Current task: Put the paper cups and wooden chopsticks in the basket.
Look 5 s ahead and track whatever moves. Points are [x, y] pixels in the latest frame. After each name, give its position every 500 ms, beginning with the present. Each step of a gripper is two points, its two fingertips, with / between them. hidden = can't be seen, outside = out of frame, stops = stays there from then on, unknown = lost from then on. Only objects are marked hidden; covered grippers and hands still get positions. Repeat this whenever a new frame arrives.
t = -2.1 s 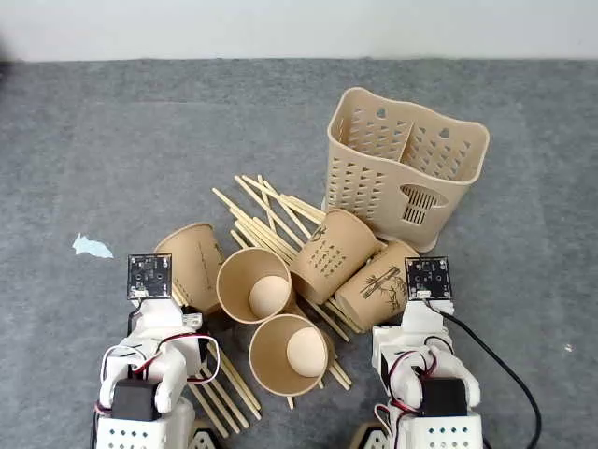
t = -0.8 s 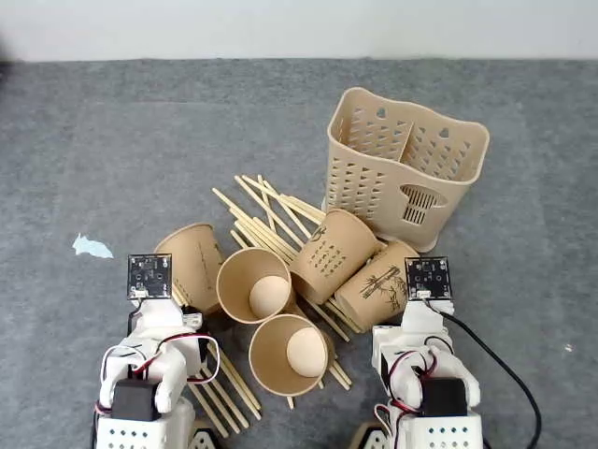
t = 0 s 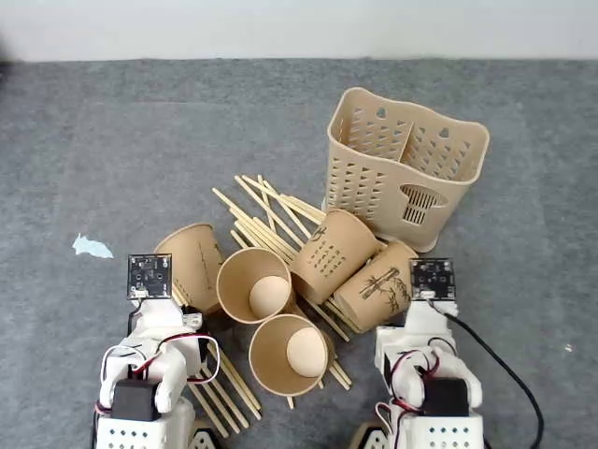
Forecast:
brown paper cup: [292, 355] [292, 355] [292, 355] [292, 355] [291, 353] [289, 341] [319, 276] [390, 175] [431, 130] [439, 135] [447, 138]
brown paper cup: [381, 285] [384, 287] [402, 309] [426, 341] [448, 378] [453, 377] [455, 377] [460, 377] [470, 378] [474, 379] [476, 379]
brown paper cup: [333, 255] [335, 258] [350, 272] [372, 294] [395, 328] [390, 332] [390, 335] [394, 339] [398, 342] stops
brown paper cup: [256, 286] [256, 286] [256, 286] [256, 286] [257, 285] [259, 277] stops
right gripper: [417, 320]/[405, 320] [431, 271]/[419, 269] [378, 301]/[358, 308] [335, 330]/[309, 346] [332, 338]/[307, 353] [332, 324]/[317, 332] [367, 256]/[354, 261] [442, 170]/[429, 172] [480, 136]/[466, 136] [485, 148]/[472, 148] [492, 153]/[479, 152]

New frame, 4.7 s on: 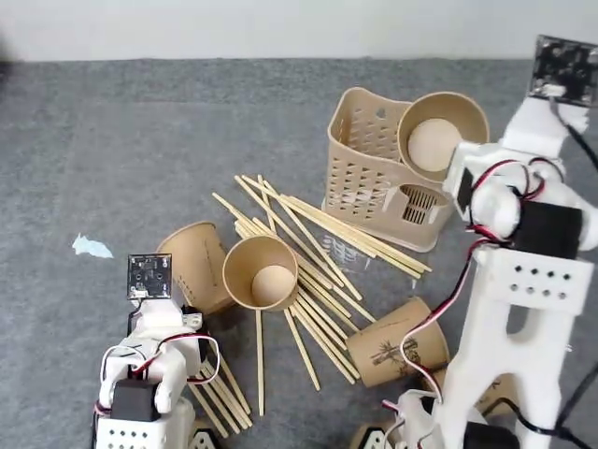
brown paper cup: [442, 137] [450, 139] [449, 143] [448, 147] [447, 151] [459, 134] [447, 129] [435, 139] [437, 147] [439, 155] [439, 157]
brown paper cup: [476, 379] [477, 379] [479, 379] [481, 378] [482, 378] [483, 377] [484, 377] [486, 379] [490, 382] [494, 386] [499, 390]
right gripper: [488, 152]/[475, 152] [495, 153]/[482, 152] [495, 156]/[481, 154] [494, 159]/[481, 157] [493, 160]/[480, 158] [503, 141]/[485, 138] [496, 127]/[468, 123] [499, 154]/[465, 149] [519, 201]/[485, 194] [538, 248]/[505, 239] [540, 306]/[508, 294]

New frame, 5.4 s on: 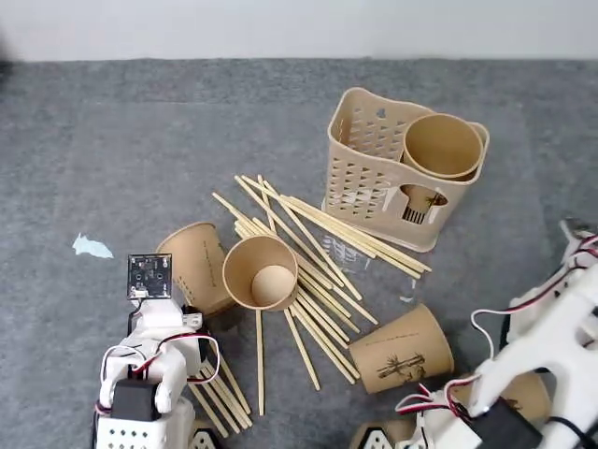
brown paper cup: [503, 393] [505, 393] [503, 391] [498, 379] [508, 369] [527, 321] [544, 253] [524, 158] [492, 132] [457, 123] [445, 141]
left gripper: [168, 313]/[181, 313] [168, 313]/[181, 313] [168, 313]/[181, 313] [168, 313]/[181, 313] [168, 313]/[181, 313] [168, 313]/[181, 313] [168, 313]/[181, 313] [168, 313]/[181, 313] [163, 306]/[175, 306] [156, 297]/[168, 296] [154, 274]/[170, 274]
right gripper: [540, 355]/[509, 340] [544, 367]/[515, 351] [536, 365]/[507, 349] [535, 360]/[512, 347] [539, 343]/[526, 335] [557, 300]/[547, 292] [576, 233]/[566, 227] [569, 126]/[558, 125] [535, 107]/[523, 109] [494, 110]/[482, 114] [477, 123]/[450, 135]

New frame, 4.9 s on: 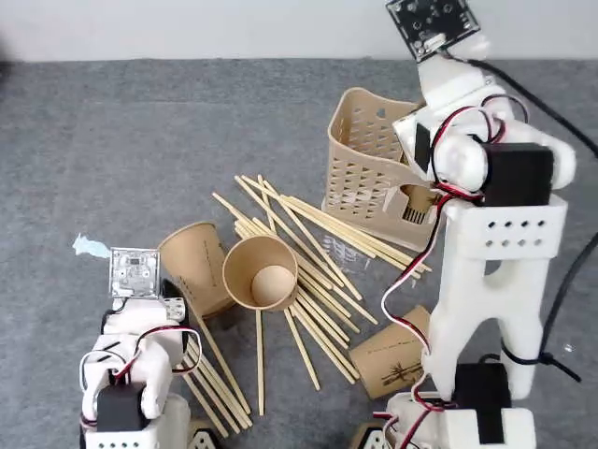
brown paper cup: [446, 138] [442, 151] stops
brown paper cup: [261, 273] [261, 273] [261, 273] [261, 273] [261, 273] [272, 239] [282, 206] [293, 172] [401, 146] [446, 148] [450, 141]
brown paper cup: [197, 268] [197, 268] [197, 268] [197, 268] [197, 268] [200, 267] [203, 267] [206, 267] [213, 263] stops
left gripper: [153, 280]/[164, 279] [159, 253]/[194, 254] [163, 252]/[197, 254] [190, 257]/[222, 262] [213, 267]/[237, 272] [225, 231]/[245, 236] [236, 195]/[254, 199] [248, 159]/[262, 163] [348, 127]/[360, 130] [405, 130]/[417, 134] [428, 119]/[454, 125]
right gripper: [472, 122]/[447, 133] [500, 131]/[462, 142] [551, 178]/[509, 176] [514, 243]/[477, 241] [495, 290]/[458, 288] [501, 304]/[466, 298] [506, 318]/[473, 308] [512, 332]/[481, 318] stops

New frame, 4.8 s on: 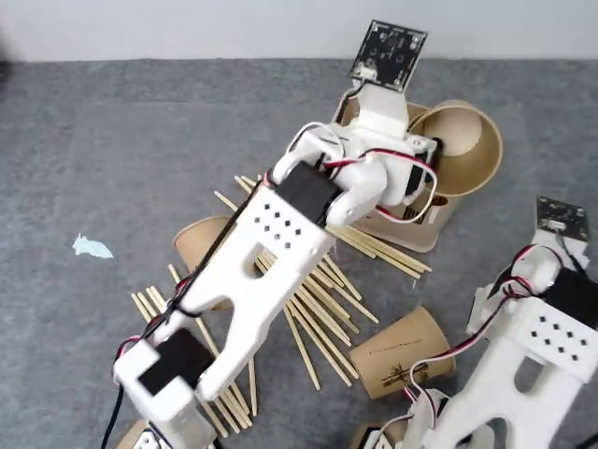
brown paper cup: [404, 352] [404, 352] [404, 352] [406, 355] [406, 355] [406, 355] [406, 358] [407, 369] [407, 370] [396, 369] [415, 339]
brown paper cup: [454, 149] [445, 129] [444, 146] stops
left gripper: [425, 138]/[438, 142] [432, 92]/[477, 99] [414, 78]/[469, 87] [338, 77]/[386, 80] [268, 60]/[313, 62] [232, 52]/[277, 52] [204, 45]/[248, 45] [199, 51]/[242, 52] [193, 51]/[235, 51] [186, 49]/[228, 51] [185, 49]/[227, 51]
right gripper: [514, 334]/[483, 320] [508, 339]/[477, 325] [506, 337]/[475, 324] [491, 332]/[459, 323] [460, 334]/[429, 329] [450, 330]/[418, 325] [445, 330]/[413, 326] [450, 335]/[419, 329] [447, 348]/[415, 343] [438, 350]/[414, 345] [439, 314]/[425, 311]

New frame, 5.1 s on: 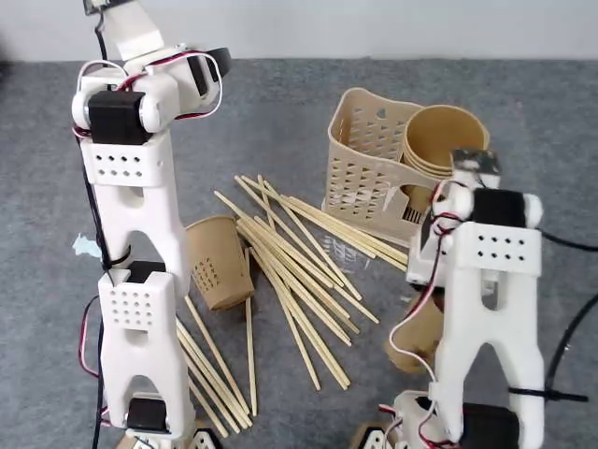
brown paper cup: [420, 332] [399, 296] [419, 221] [439, 146] [457, 109] [473, 130] [467, 126] [453, 135] [446, 141] stops
left gripper: [185, 49]/[227, 51] [148, 39]/[189, 35] [135, 88]/[177, 86] [122, 137]/[166, 138] [112, 168]/[157, 170] [108, 170]/[152, 173] [110, 173]/[154, 176] [110, 174]/[154, 178] [110, 182]/[153, 184] [109, 195]/[150, 195] [108, 209]/[148, 206]
right gripper: [439, 305]/[428, 302] [432, 267]/[420, 267] [431, 208]/[419, 209] [431, 149]/[419, 151] [439, 124]/[434, 126] [459, 150]/[471, 152] [451, 133]/[496, 117] [445, 108]/[499, 86] [424, 124]/[464, 107] [395, 171]/[411, 160] [366, 218]/[358, 213]

